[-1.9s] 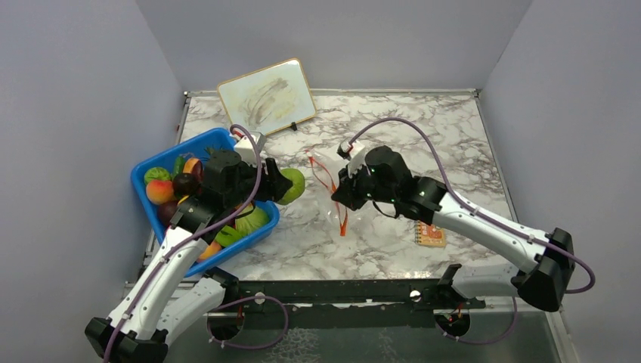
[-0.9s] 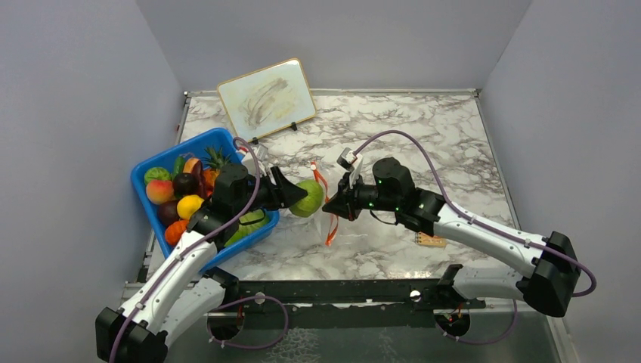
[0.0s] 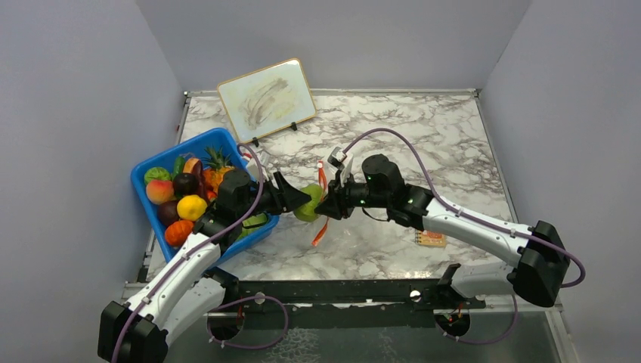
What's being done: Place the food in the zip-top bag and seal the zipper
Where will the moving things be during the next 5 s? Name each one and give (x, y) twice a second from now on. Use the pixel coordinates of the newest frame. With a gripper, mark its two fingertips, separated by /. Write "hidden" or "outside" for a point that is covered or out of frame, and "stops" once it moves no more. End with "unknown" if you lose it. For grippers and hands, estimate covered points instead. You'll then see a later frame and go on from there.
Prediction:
robot's left gripper: (301, 198)/(310, 197) (300, 199)/(310, 197) (300, 200)/(310, 198) (300, 199)/(310, 197) (300, 199)/(310, 197) (293, 185)/(303, 185) (296, 187)/(305, 190) (298, 202)/(305, 217) (299, 200)/(305, 218) (302, 194)/(308, 212) (299, 191)/(307, 203)
robot's right gripper: (315, 208)/(318, 204) (320, 202)/(321, 201) (320, 201)/(324, 198) (320, 198)/(328, 193) (327, 197)/(328, 196) (316, 188)/(317, 188) (301, 192)/(302, 191) (290, 187)/(290, 186) (284, 194)/(284, 194) (278, 201)/(278, 200) (275, 194)/(275, 193)

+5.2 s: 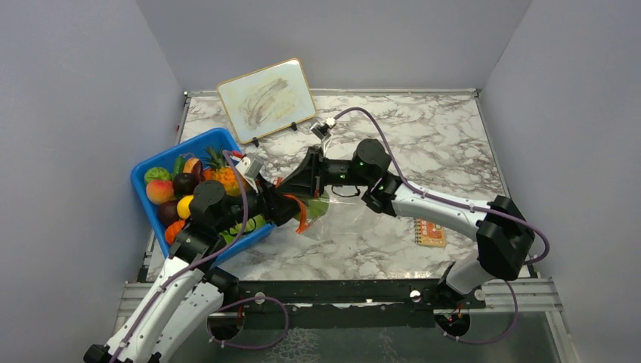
round green fruit: (311, 205) (305, 208) (296, 195) (291, 186) (297, 196) (303, 206) (305, 206) (307, 206) (312, 202) (328, 193) (334, 195)
clear zip-top bag with orange zipper: (324, 211) (315, 218) (301, 208) (294, 200) (299, 207) (304, 213) (305, 211) (306, 209) (312, 202) (327, 187) (333, 190)
robot's left gripper: (297, 193)/(306, 201) (296, 196)/(303, 201) (298, 187)/(300, 188) (294, 172)/(297, 174) (308, 187)/(319, 201) (318, 166)/(333, 181) (290, 183)/(305, 191) (284, 200)/(290, 203) (310, 180)/(310, 180) (321, 184)/(322, 184) (313, 173)/(325, 179)
robot's right gripper: (275, 191)/(275, 190) (290, 193)/(290, 192) (293, 180)/(293, 180) (289, 166)/(289, 165) (307, 184)/(307, 184) (309, 186)/(309, 186) (311, 186)/(311, 186) (313, 187)/(313, 187) (327, 185)/(328, 185) (337, 172)/(337, 172) (338, 182)/(338, 182)

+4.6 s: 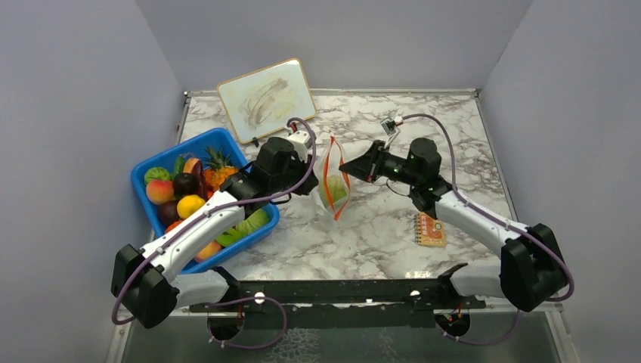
round green fruit: (334, 190) (334, 196) (332, 192) (332, 188) (332, 185) (321, 187) (317, 189) (322, 191) (324, 189) (330, 187) (341, 189)
robot's left gripper: (317, 181)/(319, 182) (323, 174)/(335, 181) (316, 178)/(330, 186) (306, 165)/(320, 173) (305, 172)/(308, 175) (319, 163)/(319, 163) (303, 158)/(303, 158) (316, 153)/(317, 153) (310, 153)/(310, 153) (298, 152)/(308, 152) (286, 156)/(302, 162)
robot's right gripper: (340, 167)/(340, 167) (338, 181)/(338, 181) (338, 176)/(338, 176) (338, 173)/(338, 173) (337, 173)/(338, 173) (339, 176)/(339, 176) (352, 169)/(352, 169) (354, 165)/(354, 165) (359, 156)/(360, 156) (356, 159)/(357, 158) (353, 158)/(353, 158)

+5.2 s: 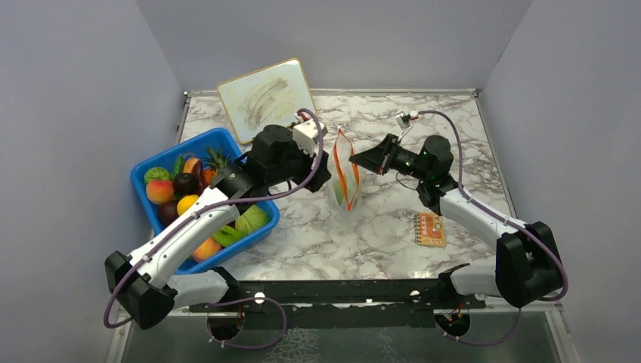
robot's left gripper: (312, 161)/(329, 173) (323, 147)/(342, 158) (319, 150)/(328, 155) (313, 147)/(314, 147) (310, 154)/(310, 154) (316, 158)/(320, 160) (293, 149)/(308, 155) (234, 157)/(260, 155) (204, 173)/(230, 162) (211, 180)/(236, 167) (211, 180)/(235, 168)

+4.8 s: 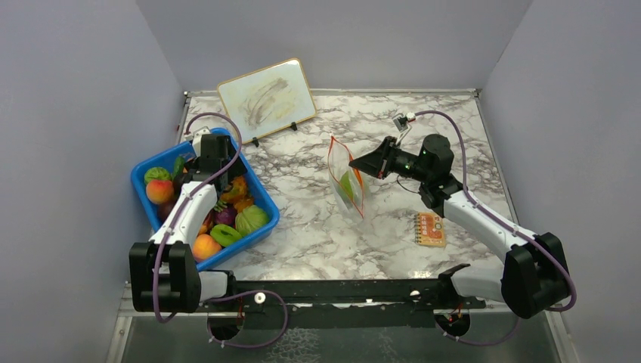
clear zip-top bag with orange zipper: (349, 183) (349, 183) (349, 184) (349, 185) (347, 185) (347, 187) (346, 190) (344, 192) (340, 190) stops
toy pineapple: (227, 180) (226, 178) (224, 175) (236, 167) (270, 150) (310, 145) (324, 153) (328, 159) (320, 158) (321, 153) (322, 147)
robot's left gripper: (211, 181)/(236, 168) (212, 181)/(236, 168) (208, 177)/(232, 164) (199, 158)/(225, 146) (240, 138)/(264, 135) (296, 140)/(313, 151) (322, 150)/(337, 164) (312, 151)/(330, 166) (303, 152)/(323, 167) (303, 151)/(323, 165) (307, 141)/(324, 155)

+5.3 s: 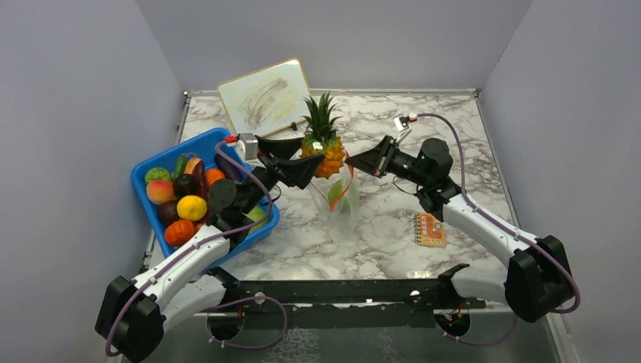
round green fruit: (344, 195) (340, 196) (342, 197) (342, 197) (342, 198) (340, 198) (339, 196) (339, 191) (335, 180) (331, 166) (337, 195)
clear zip-top bag with orange zipper: (337, 195) (335, 192) (335, 191) (335, 192) (335, 193) (334, 193) (332, 192) (329, 191) (332, 184) (336, 175) (338, 188)
toy pineapple: (322, 143) (322, 156) (320, 160) (323, 166) (325, 171) (323, 171) (323, 178) (326, 196) (329, 195) (333, 186) (338, 202)
robot's left gripper: (306, 138)/(323, 152) (307, 151)/(323, 164) (306, 156)/(321, 168) (306, 161)/(322, 173) (311, 166)/(329, 179) (303, 156)/(324, 171) (305, 163)/(328, 179) (296, 155)/(316, 164) (295, 170)/(314, 177) (318, 160)/(318, 160) (328, 171)/(329, 171)
robot's right gripper: (346, 160)/(346, 160) (345, 159)/(345, 159) (344, 158)/(344, 158) (343, 159)/(343, 159) (342, 159)/(342, 159) (342, 159)/(342, 159) (342, 159)/(342, 159) (342, 160)/(342, 160) (342, 160)/(342, 160) (354, 150)/(354, 150) (360, 161)/(360, 161)

